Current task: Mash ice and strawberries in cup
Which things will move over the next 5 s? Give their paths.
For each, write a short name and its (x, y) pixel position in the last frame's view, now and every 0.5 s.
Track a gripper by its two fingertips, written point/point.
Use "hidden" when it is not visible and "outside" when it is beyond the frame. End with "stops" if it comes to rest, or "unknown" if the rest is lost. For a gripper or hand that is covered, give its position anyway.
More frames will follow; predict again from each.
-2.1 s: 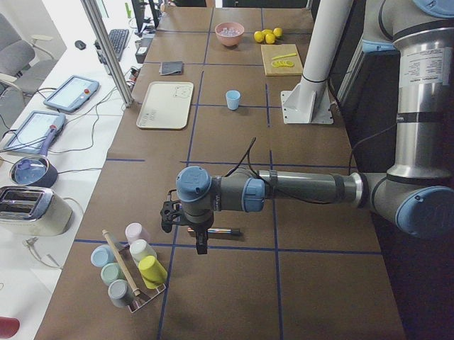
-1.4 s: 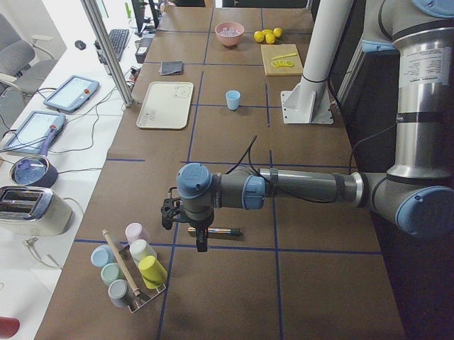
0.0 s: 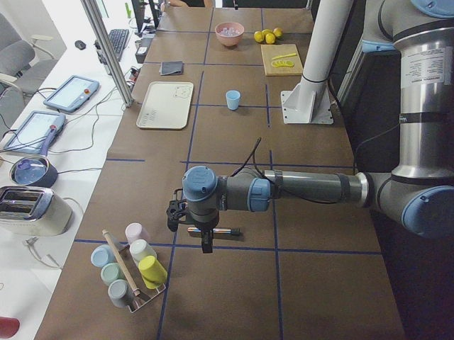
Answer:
clear ice cube: (230, 33) (230, 33) (230, 33) (230, 33) (230, 33) (230, 33) (230, 33) (230, 33) (230, 33) (230, 37) (230, 47)
robot's left gripper: (209, 248)/(209, 222) (209, 247)/(209, 221) (208, 247)/(209, 221) (207, 246)/(208, 220) (205, 243)/(207, 217) (204, 241)/(206, 216) stops
robot's right gripper: (237, 13)/(236, 8) (234, 24)/(237, 19) (231, 27)/(236, 22) (229, 33)/(236, 28) (229, 35)/(237, 31) (230, 36)/(237, 32) (230, 37)/(236, 33) (228, 38)/(234, 34) (228, 38)/(233, 35) (228, 36)/(230, 35) (228, 33)/(230, 32)

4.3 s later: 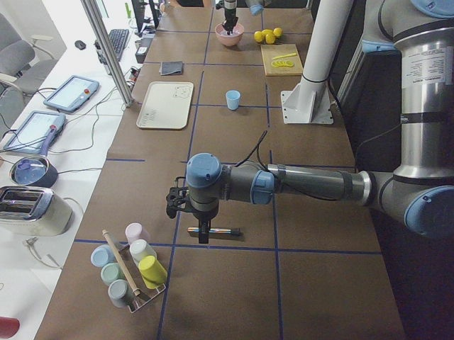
clear ice cube: (230, 33) (230, 43) (230, 52) (230, 63) (228, 79) (228, 89) (231, 90) hidden hidden hidden hidden
robot's right gripper: (229, 38)/(231, 36) (228, 33)/(230, 32) (230, 40)/(231, 39) (229, 70)/(231, 69) (224, 89)/(227, 88) (229, 93)/(231, 92) (230, 94)/(233, 93) (228, 94)/(236, 91) (230, 88)/(238, 85) (226, 67)/(233, 64) (228, 46)/(232, 42)

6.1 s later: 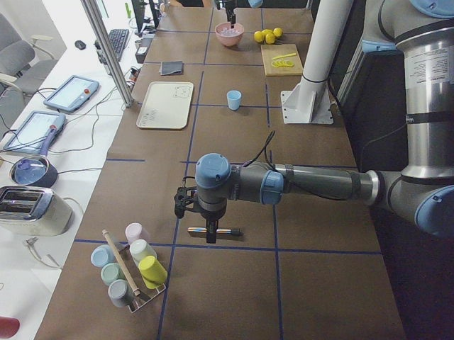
clear ice cube: (234, 32) (234, 32) (234, 32) (234, 32) (234, 32) (233, 31) (232, 36) (231, 45) (231, 57) (234, 78) hidden
robot's right gripper: (232, 31)/(229, 25) (234, 32)/(230, 26) (235, 34)/(231, 27) (235, 35)/(231, 29) (235, 35)/(231, 30) (233, 35)/(232, 33) (232, 32)/(231, 31) (230, 37)/(229, 36) (231, 65)/(232, 64) (234, 86)/(235, 85) (235, 93)/(236, 92)

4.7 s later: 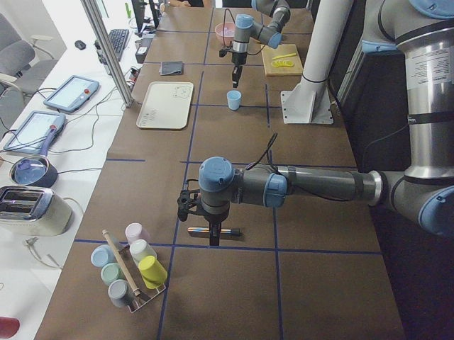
robot's right gripper: (235, 89)/(236, 88) (234, 94)/(235, 93) (233, 95)/(236, 92) (233, 93)/(236, 89) (232, 71)/(236, 66) (231, 51)/(231, 44) (226, 38)/(223, 31) (224, 34)/(221, 27) (226, 35)/(223, 28) stops

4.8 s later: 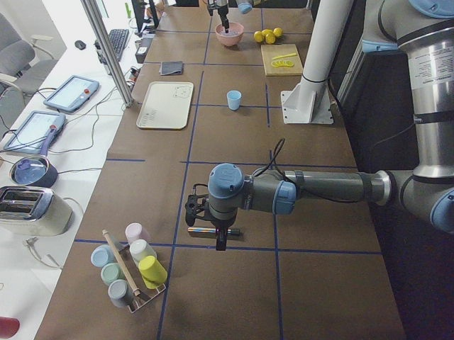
clear ice cube: (226, 32) (226, 31) (225, 29) (225, 30) (224, 40) (225, 52) (228, 67) (231, 82) (233, 92) hidden hidden
robot's left gripper: (221, 246)/(222, 220) (220, 246)/(222, 220) (220, 245)/(222, 220) (220, 245)/(222, 220) (220, 246)/(222, 220) (221, 247)/(222, 221) (221, 244)/(222, 219) (220, 240)/(222, 215) (219, 237)/(222, 212) (219, 228)/(222, 205) (216, 205)/(220, 185)
robot's right gripper: (227, 36)/(224, 30) (227, 36)/(225, 31) (227, 35)/(226, 34) (224, 32)/(223, 30) (220, 37)/(221, 36) (228, 65)/(229, 64) (230, 86)/(232, 85) (233, 93)/(234, 92) (233, 95)/(237, 91) (230, 80)/(235, 76) (230, 54)/(233, 49)

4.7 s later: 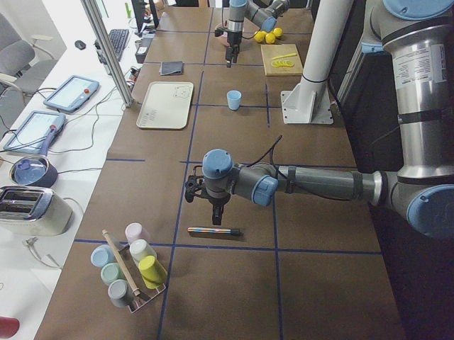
red strawberry: hidden hidden (216, 191) (216, 191) (216, 191) (216, 191) (216, 191) (215, 188) (214, 182) hidden hidden
robot's left gripper: (218, 220)/(221, 197) (215, 198)/(219, 179) (209, 193)/(215, 176) (211, 195)/(216, 179) (213, 197)/(218, 181) (213, 197)/(218, 181) (215, 199)/(220, 182) (216, 197)/(220, 185) (215, 184)/(217, 179) (216, 138)/(217, 133) (231, 97)/(231, 92)
robot's right gripper: (229, 68)/(234, 64) (231, 46)/(232, 40) (233, 35)/(233, 29) stops

